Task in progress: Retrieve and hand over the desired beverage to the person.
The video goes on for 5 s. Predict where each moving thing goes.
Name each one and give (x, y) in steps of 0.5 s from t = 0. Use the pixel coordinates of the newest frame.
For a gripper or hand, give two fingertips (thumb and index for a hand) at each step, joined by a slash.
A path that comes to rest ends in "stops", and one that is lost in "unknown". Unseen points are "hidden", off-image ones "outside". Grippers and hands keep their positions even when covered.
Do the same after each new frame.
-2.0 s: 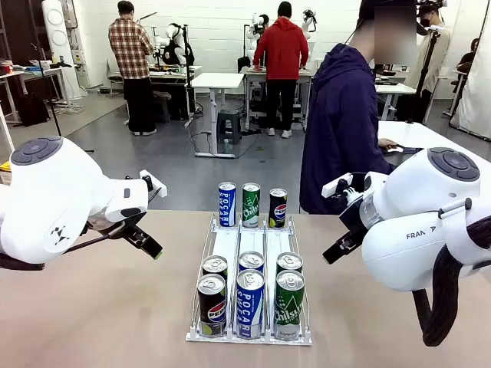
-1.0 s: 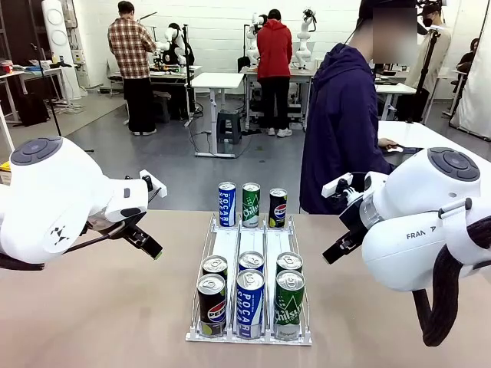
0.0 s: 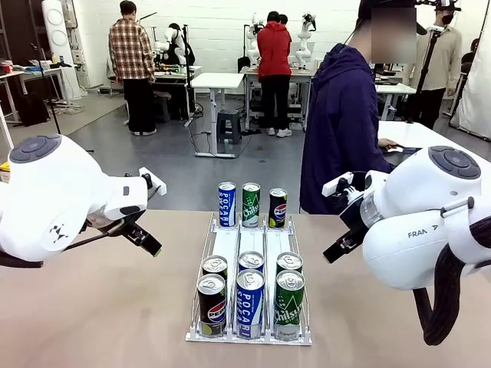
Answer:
black serving tray: (423, 164) hidden (423, 164) (423, 164) (423, 164) (423, 164) (420, 163) (409, 159) (397, 154) (377, 150) (326, 149)
hand on the left: outside outside (441, 178)/(437, 183) (441, 178)/(437, 183) (441, 178)/(437, 183) (441, 179)/(434, 183) (429, 177)/(423, 181) (401, 167)/(395, 172) (373, 157)/(368, 164) (339, 148)/(334, 155) (283, 143)/(280, 150)
hand on the right: (397, 144)/(390, 149) outside outside (395, 144)/(389, 149) (397, 144)/(390, 149) (396, 145)/(389, 149) (393, 145)/(388, 149) (397, 142)/(392, 147) (402, 139)/(397, 144) (398, 137)/(394, 144) (360, 140)/(359, 149)
robot's left gripper: (157, 255)/(133, 237) (149, 199)/(123, 178) (141, 156)/(113, 134) (144, 162)/(123, 148) (59, 112)/(55, 120) (31, 110)/(23, 121) (36, 111)/(28, 121) stops
robot's right gripper: (354, 243)/(328, 260) (384, 198)/(355, 218) (405, 147)/(372, 166) (405, 162)/(380, 173) (489, 155)/(479, 148) outside outside stops

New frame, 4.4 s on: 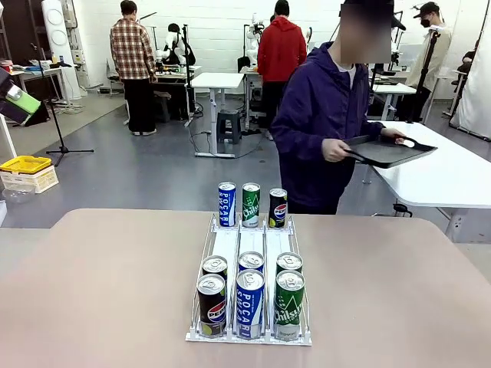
black serving tray: (387, 150) (336, 149) (285, 148) (262, 148) (256, 151) (253, 151) (252, 151) (253, 150) (257, 151) stops
hand on the left: (350, 149)/(345, 156) (294, 144)/(291, 151) (238, 139)/(236, 146) (212, 137)/(211, 146) (204, 138)/(202, 148) (199, 138)/(197, 149) (197, 139)/(195, 149) (198, 139)/(195, 149) (204, 140)/(199, 151) (226, 154)/(208, 169) (238, 187)/(219, 194)
hand on the right: (405, 136)/(400, 143) (367, 140)/(366, 148) (330, 143)/(332, 154) (317, 144)/(318, 155) (316, 145)/(314, 156) (312, 146)/(310, 157) (309, 144)/(307, 156) (306, 145)/(306, 156) (304, 150)/(308, 159) stops

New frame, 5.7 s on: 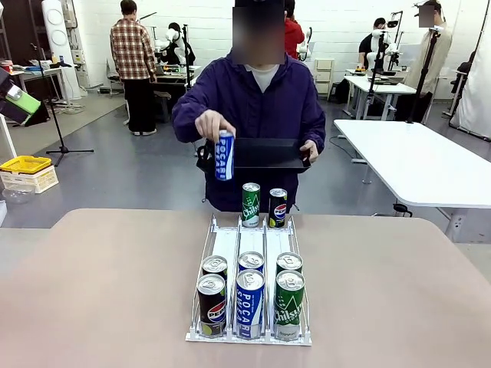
black serving tray: (254, 155) (254, 155) (256, 155) (256, 156) (254, 159) (246, 162) (244, 162) (245, 161) (248, 160) (251, 158) (254, 157)
blue Pocari Sweat can: (224, 156) (226, 136) (227, 173) (227, 200) (226, 205) stops
hand on the left: (235, 135)/(216, 141) (236, 115)/(216, 118) (237, 153)/(219, 160) (233, 177)/(217, 186) (215, 162)/(204, 174) (190, 154)/(190, 163) (186, 156)/(189, 163) outside outside outside outside
hand on the right: (300, 149)/(306, 159) (301, 149)/(306, 159) (302, 150)/(308, 159) (302, 151)/(308, 160) (300, 153)/(305, 162) (295, 157)/(300, 166) (293, 158)/(298, 166) (294, 157)/(299, 165) (297, 156)/(302, 164) (299, 154)/(304, 163) (302, 153)/(306, 162)
robot's left gripper: (36, 111)/(27, 121) (36, 111)/(27, 121) (36, 111)/(27, 121) (36, 111)/(27, 121) (36, 111)/(27, 121) (35, 113)/(26, 122) (31, 132)/(14, 126) (91, 143)/(59, 128) (84, 137)/(53, 125) (129, 151)/(91, 137) (203, 181)/(154, 165)

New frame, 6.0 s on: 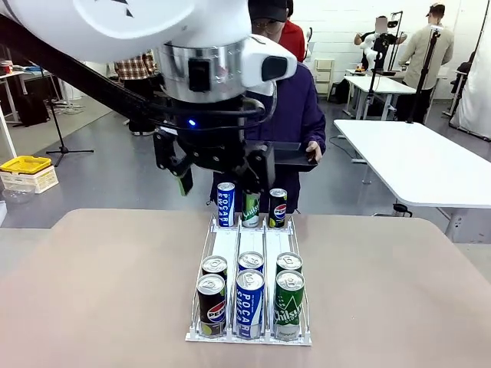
robot's left gripper: (245, 204)/(189, 190) (203, 173)/(154, 158) (206, 180)/(157, 165) (223, 220)/(172, 217) (238, 241)/(190, 242) (246, 249)/(198, 251) (244, 247)/(196, 249) (256, 253)/(209, 252) (272, 257)/(226, 254) (281, 272)/(233, 270) (272, 275)/(226, 273)

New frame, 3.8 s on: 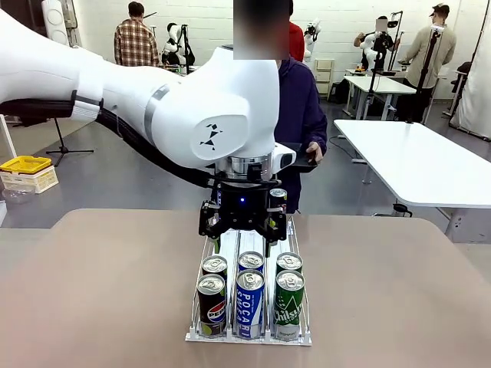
black serving tray: (259, 156) (259, 156) (259, 156) (259, 156) (259, 156) (260, 156) (261, 156) (261, 156) (261, 150) (262, 145) (252, 160)
blue Pocari Sweat can: (249, 304) (249, 304) (249, 304) (249, 304) (249, 304) (249, 304) (246, 304) (245, 300) (233, 239) (222, 178) (222, 164)
blue Pocari Sweat can: (250, 284) (250, 284) (250, 284) (250, 284) (250, 284) (250, 284) (250, 284) (250, 284) (249, 293) (249, 302) (249, 304)
hand on the left: outside outside outside outside outside outside outside outside outside (205, 124)/(203, 135) (185, 143)/(188, 157)
hand on the right: (307, 151)/(311, 160) (307, 151)/(311, 160) (307, 151)/(311, 160) (307, 151)/(311, 160) (308, 151)/(311, 160) (308, 152)/(312, 161) (309, 152)/(313, 161) (309, 152)/(313, 161) (312, 144)/(315, 156) (314, 136)/(316, 151) (315, 146)/(317, 167)
robot's left gripper: (266, 254)/(220, 250) (280, 265)/(233, 262) (274, 277)/(227, 275) (271, 276)/(224, 274) (267, 284)/(222, 282) (253, 289)/(239, 289) (253, 289)/(242, 289) (260, 286)/(231, 284) (247, 219)/(214, 214) (234, 149)/(201, 149) (237, 139)/(204, 139)

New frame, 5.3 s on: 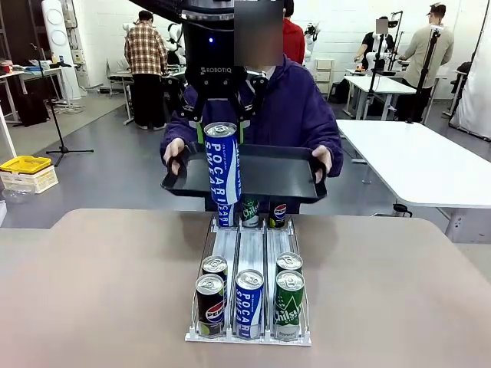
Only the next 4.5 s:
black serving tray: (244, 173) (247, 186) (246, 188) (247, 187) (250, 188) (255, 189) stops
blue Pocari Sweat can: (223, 163) (223, 163) (223, 163) (223, 163) (217, 160) (208, 152) (205, 149) (209, 159) (214, 169) (217, 174)
hand on the left: (170, 157)/(176, 173) (165, 169)/(170, 189) (164, 171)/(170, 192) (165, 169)/(170, 189) (170, 169)/(173, 189) (175, 169)/(178, 190) stops
hand on the right: (315, 154)/(318, 181) (320, 164)/(323, 193) (318, 164)/(322, 194) (321, 164)/(323, 195) (325, 164)/(327, 195) (330, 165)/(332, 196) (332, 167)/(335, 196) (331, 169)/(334, 194) (329, 170)/(333, 193) (328, 173)/(332, 196)
robot's left gripper: (238, 141)/(205, 141) (238, 141)/(205, 141) (238, 141)/(205, 141) (238, 141)/(205, 141) (236, 142)/(204, 142) (218, 129)/(189, 131) (215, 127)/(188, 130) (221, 140)/(196, 141) (227, 153)/(203, 152) (234, 146)/(201, 145)

